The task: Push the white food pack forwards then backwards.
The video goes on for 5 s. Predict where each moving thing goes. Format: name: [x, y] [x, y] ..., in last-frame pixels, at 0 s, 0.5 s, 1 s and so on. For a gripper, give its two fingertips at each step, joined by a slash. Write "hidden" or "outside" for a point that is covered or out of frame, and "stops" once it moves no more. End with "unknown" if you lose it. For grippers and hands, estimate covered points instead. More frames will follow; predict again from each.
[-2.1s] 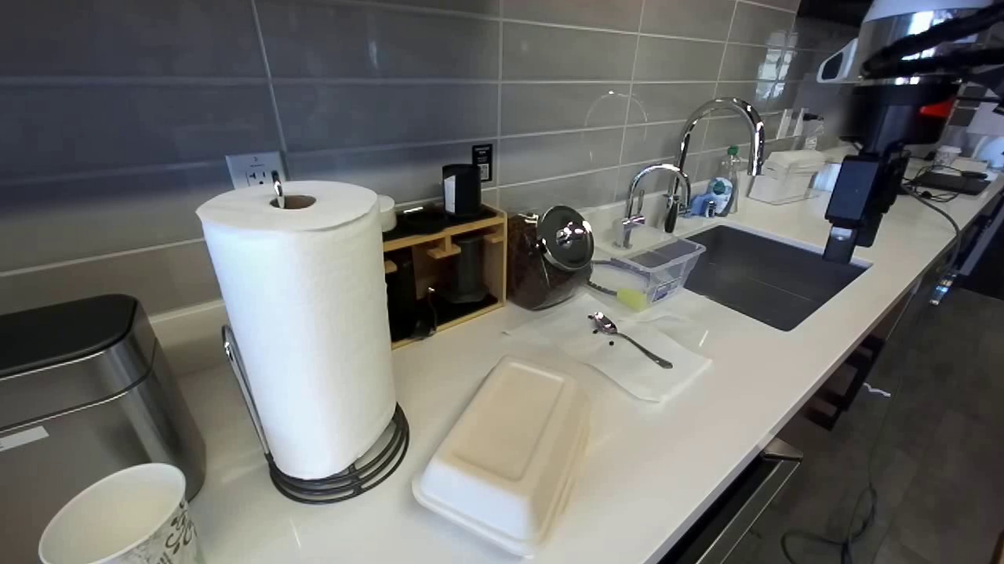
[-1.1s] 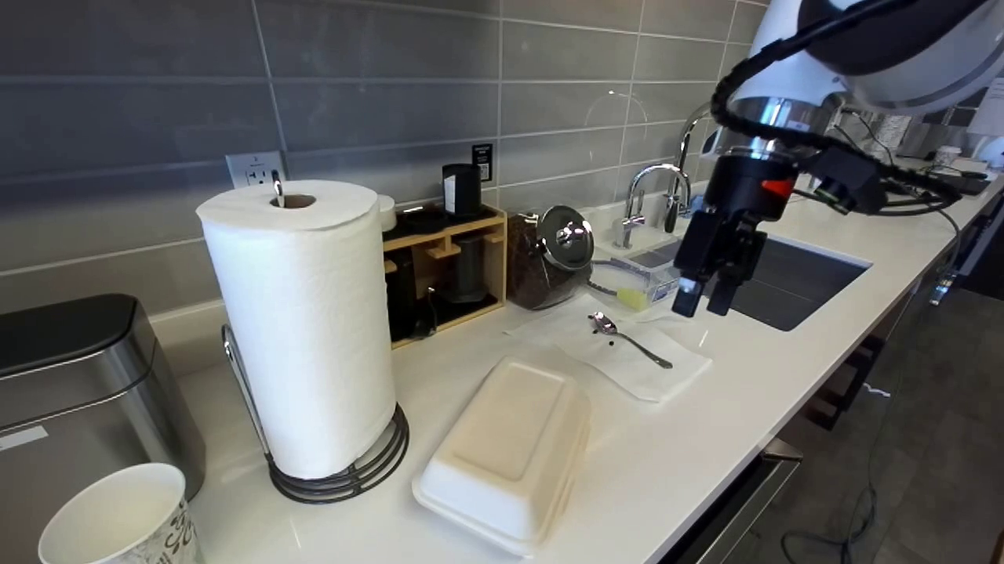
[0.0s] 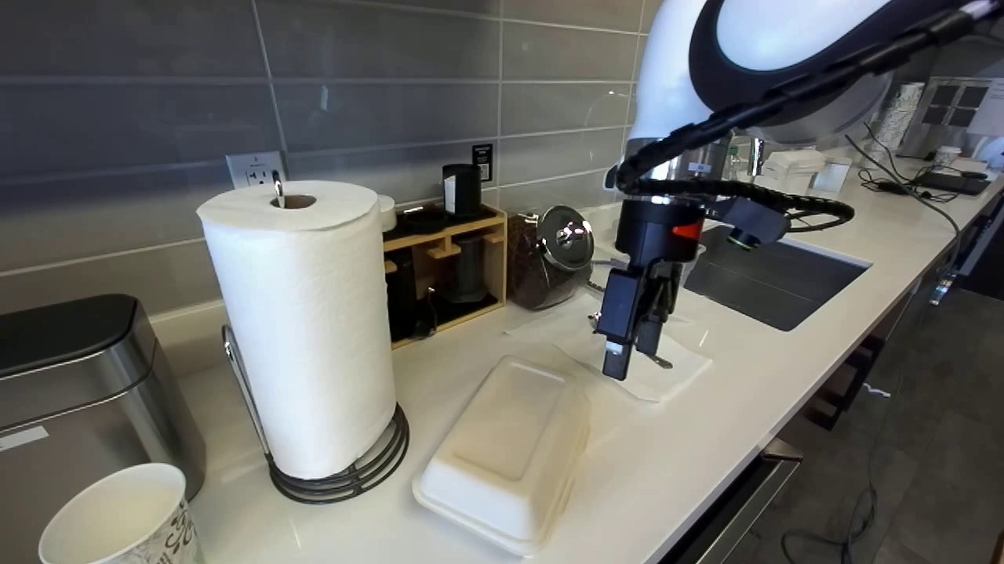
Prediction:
white food pack: [505, 451] [505, 451] [505, 451] [505, 451] [506, 452] [516, 456] [539, 464] [561, 474] stops
gripper: [646, 353]/[618, 377] [579, 356]/[554, 393] [510, 356]/[482, 400] [472, 349]/[437, 388] [481, 367]/[448, 405] [503, 371]/[466, 405] [541, 377]/[496, 407] [581, 385]/[529, 409] [583, 357]/[523, 371] [627, 383]/[543, 389] [688, 461]/[597, 478]

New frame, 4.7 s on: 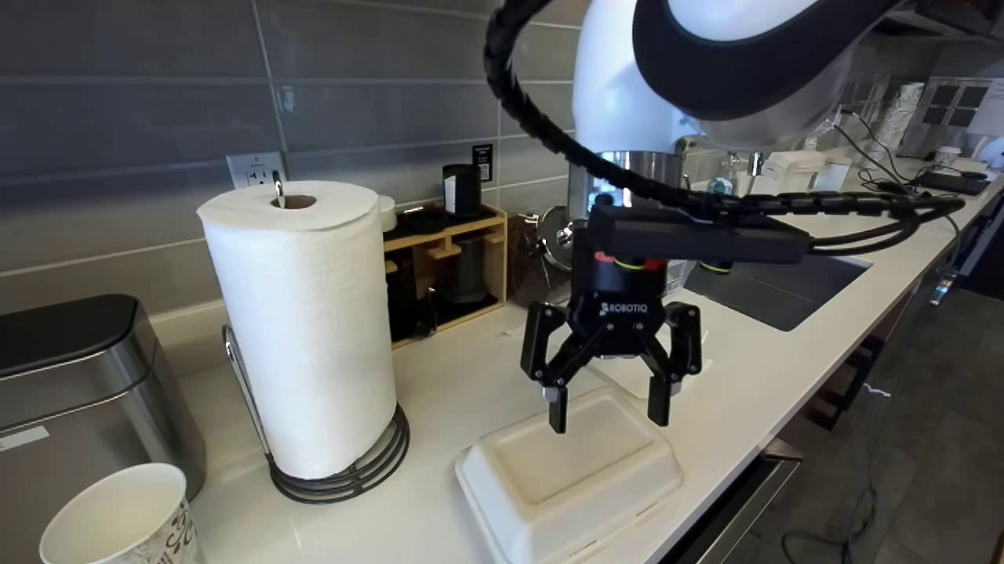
white food pack: [568, 476] [568, 476] [568, 476] [568, 476] [566, 475] [546, 451] [531, 417] [514, 394] [493, 374] [479, 357] [467, 345]
gripper: [655, 419]/[563, 426] [716, 482]/[637, 512] [705, 495]/[641, 534] [668, 490]/[603, 522] [657, 483]/[594, 514] [627, 454]/[565, 482] [606, 416]/[548, 443] [582, 378]/[532, 406] [558, 364]/[511, 389] [541, 349]/[494, 370] [522, 337]/[477, 357]

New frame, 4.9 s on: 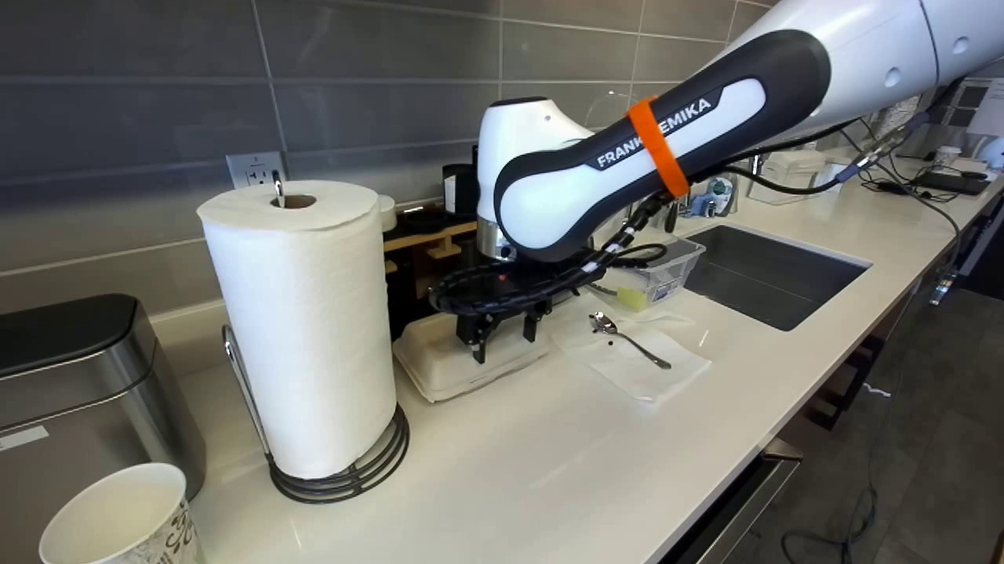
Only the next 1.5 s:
gripper: [528, 339]/[482, 359] [513, 334]/[468, 354] [511, 356]/[463, 378] [586, 367]/[535, 390]

